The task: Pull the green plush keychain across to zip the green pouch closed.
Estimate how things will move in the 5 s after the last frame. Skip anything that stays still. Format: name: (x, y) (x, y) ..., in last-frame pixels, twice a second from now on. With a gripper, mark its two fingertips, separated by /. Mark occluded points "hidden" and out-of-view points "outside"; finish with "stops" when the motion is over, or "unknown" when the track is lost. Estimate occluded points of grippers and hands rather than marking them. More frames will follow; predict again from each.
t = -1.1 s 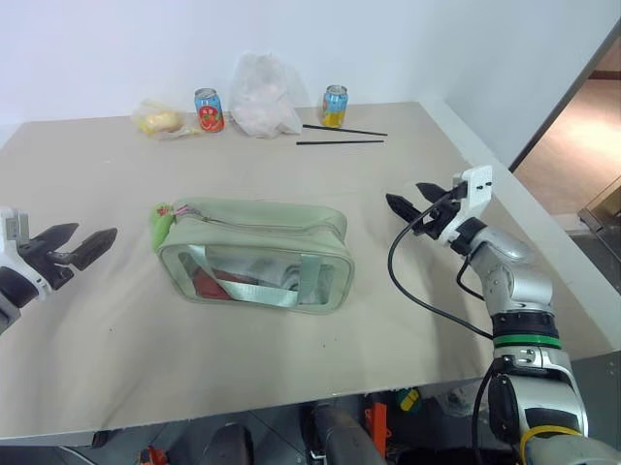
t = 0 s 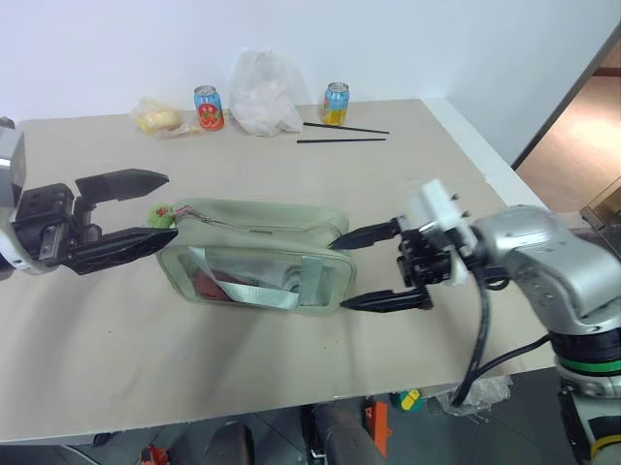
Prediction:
green plush keychain: (162, 224) (163, 225) (164, 224) (163, 217) (165, 201) (189, 181) (240, 200) (235, 206) (230, 210) stops
left gripper: (169, 178)/(179, 232) (147, 212)/(161, 243) (131, 238)/(143, 246) (155, 228)/(160, 230) (157, 216)/(162, 219) (180, 192)/(185, 194) (233, 208)/(237, 211) (194, 219)/(201, 228) (150, 239)/(157, 248) (170, 246)/(175, 252) (190, 253)/(193, 256)
right gripper: (328, 247)/(340, 304) (323, 259)/(321, 289) (321, 258)/(317, 272) (321, 258)/(317, 271) (321, 257)/(317, 270) (321, 257)/(317, 270) (321, 256)/(317, 270) (320, 257)/(316, 270) (323, 249)/(318, 266) (338, 213)/(332, 242) (352, 176)/(345, 218)

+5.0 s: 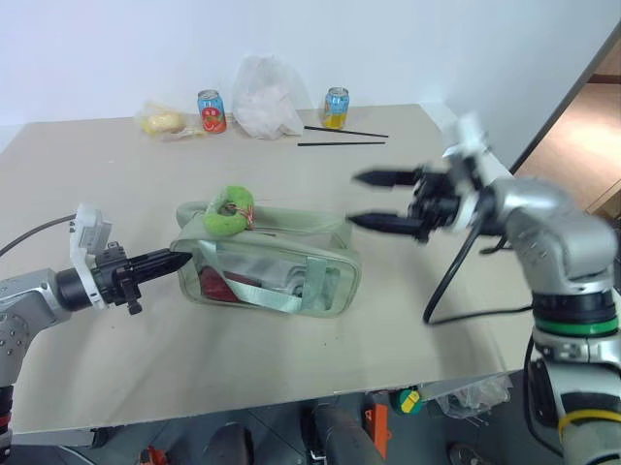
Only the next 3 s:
green plush keychain: (229, 211) (231, 212) (230, 215) (231, 215) (316, 203) (403, 216) hidden
right gripper: (352, 176)/(345, 218) (255, 176)/(254, 226) (222, 204)/(229, 256) (230, 224)/(228, 237) (318, 201)/(313, 212) (375, 226)/(370, 235) (330, 257)/(328, 264)

